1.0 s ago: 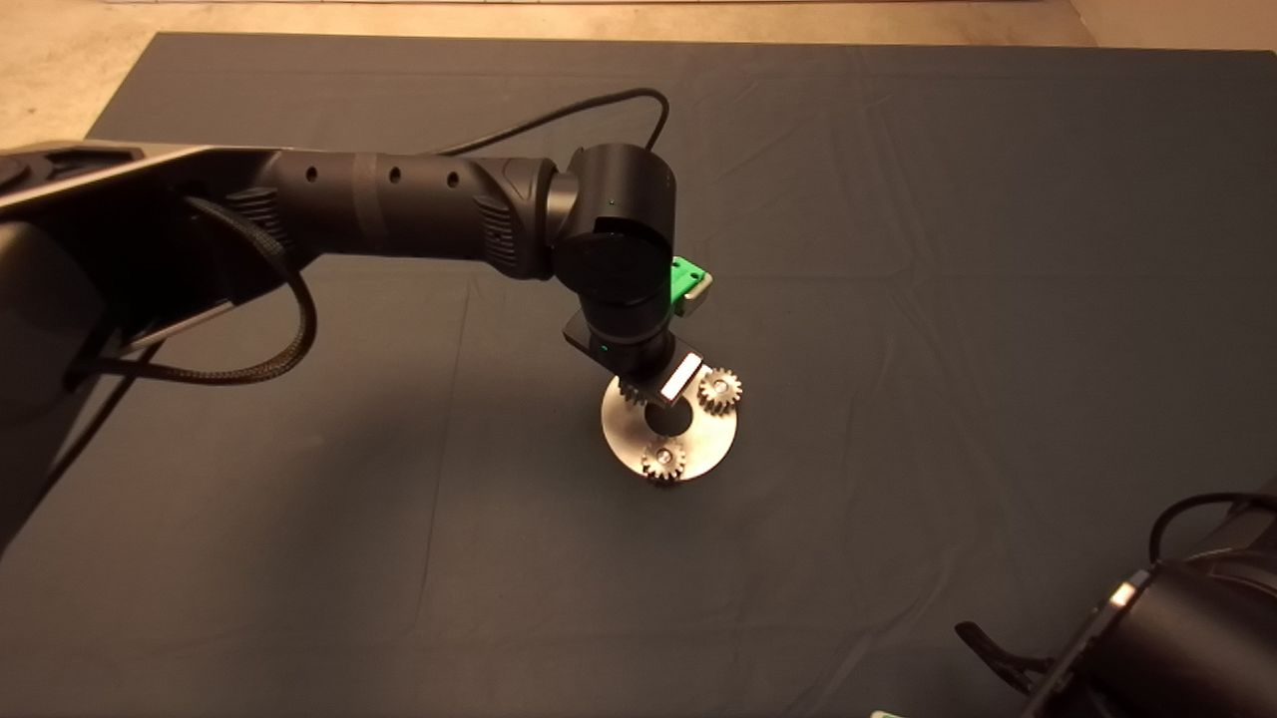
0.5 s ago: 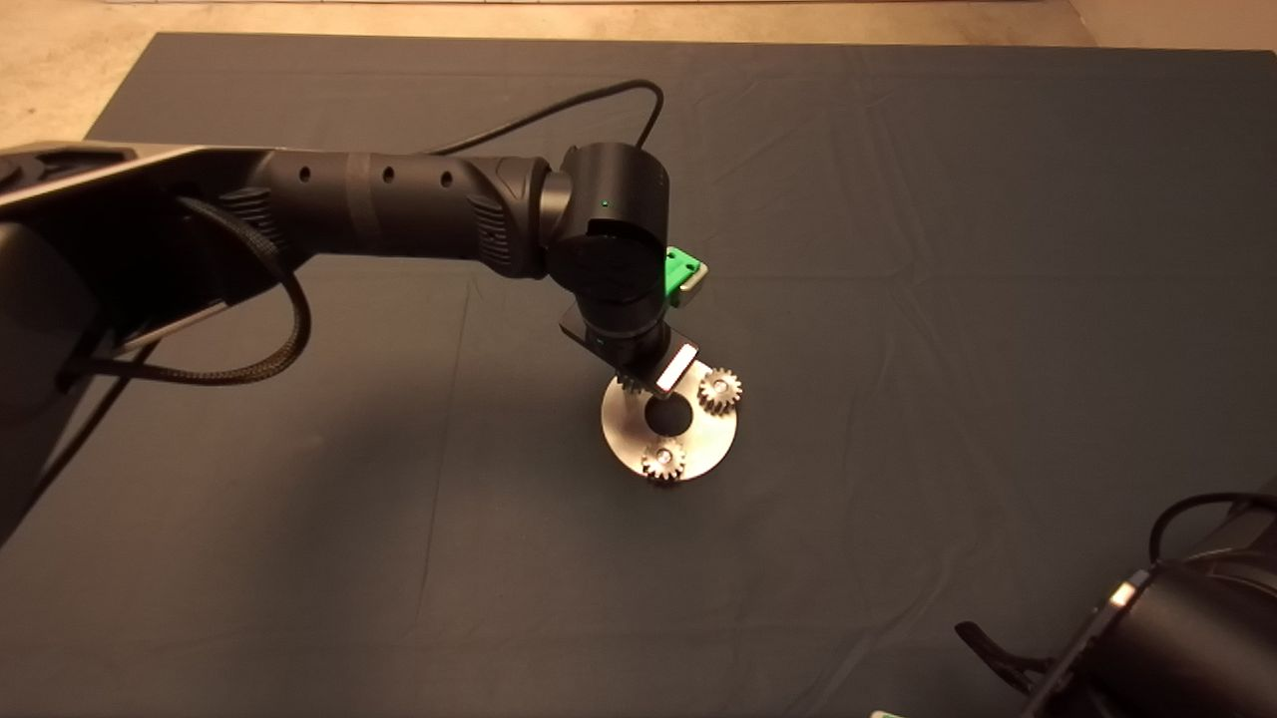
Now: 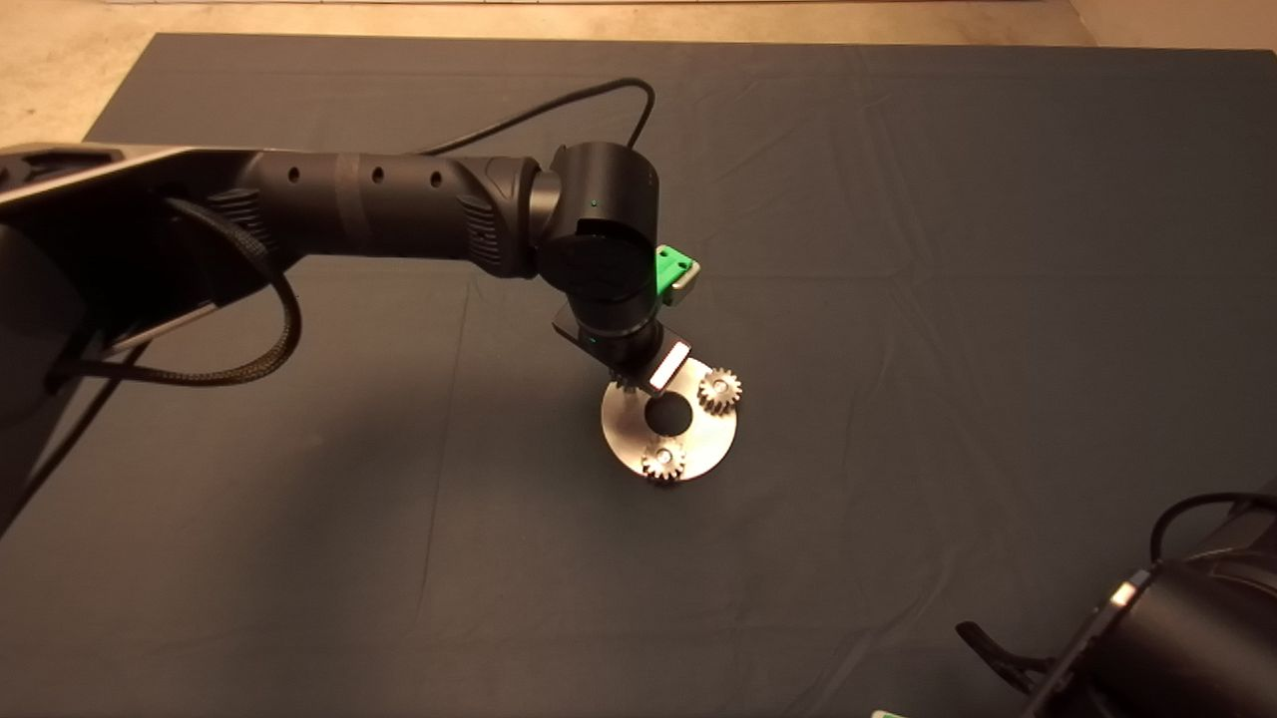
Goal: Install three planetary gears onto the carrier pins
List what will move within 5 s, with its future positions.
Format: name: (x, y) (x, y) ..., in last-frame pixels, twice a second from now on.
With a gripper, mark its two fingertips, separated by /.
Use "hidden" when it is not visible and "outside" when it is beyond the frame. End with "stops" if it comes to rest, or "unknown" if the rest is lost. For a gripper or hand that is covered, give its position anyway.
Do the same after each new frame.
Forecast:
robot's left gripper: (621, 366)/(642, 378) (628, 381)/(648, 393) (628, 378)/(648, 390) (619, 371)/(639, 383) (618, 370)/(638, 382) (619, 370)/(639, 382) (618, 368)/(638, 380) (618, 368)/(638, 379) (612, 365)/(638, 380) (600, 360)/(639, 381) (594, 365)/(634, 388)

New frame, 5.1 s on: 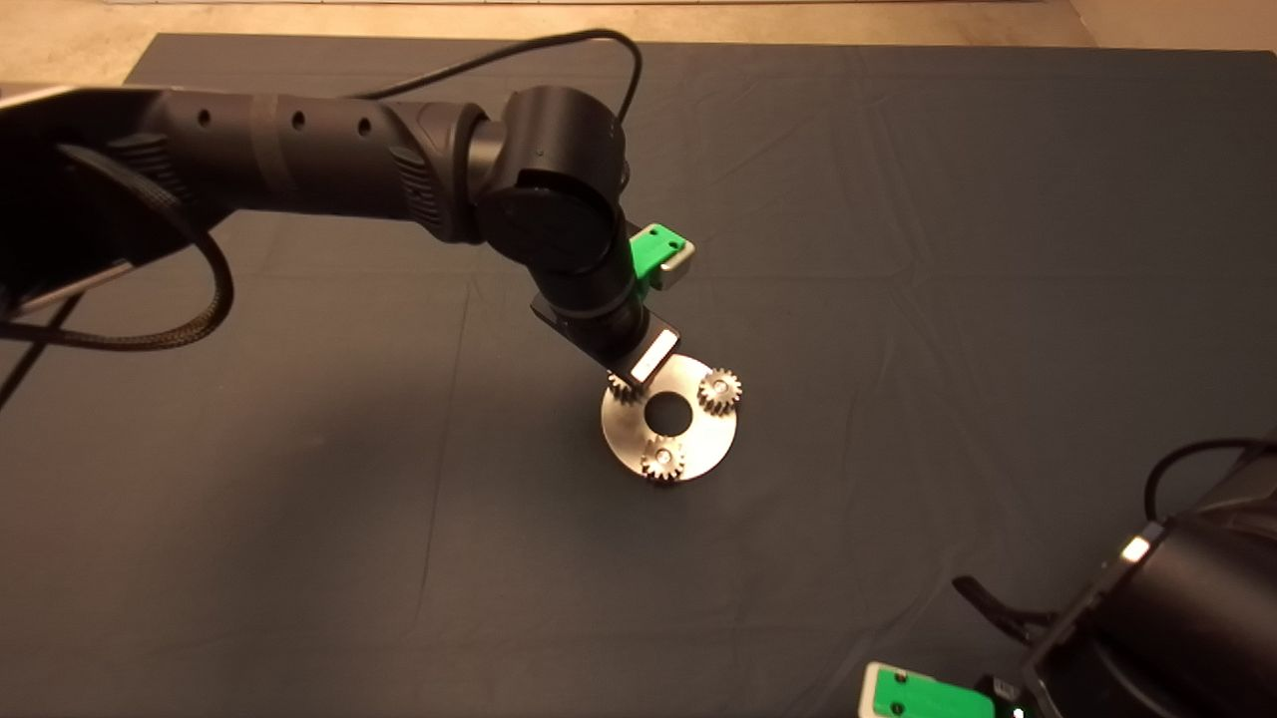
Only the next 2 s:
robot's left gripper: (600, 354)/(641, 382) (602, 472)/(651, 507) (528, 625)/(581, 676) outside outside
robot's right gripper: outside outside/(926, 692) outside outside outside

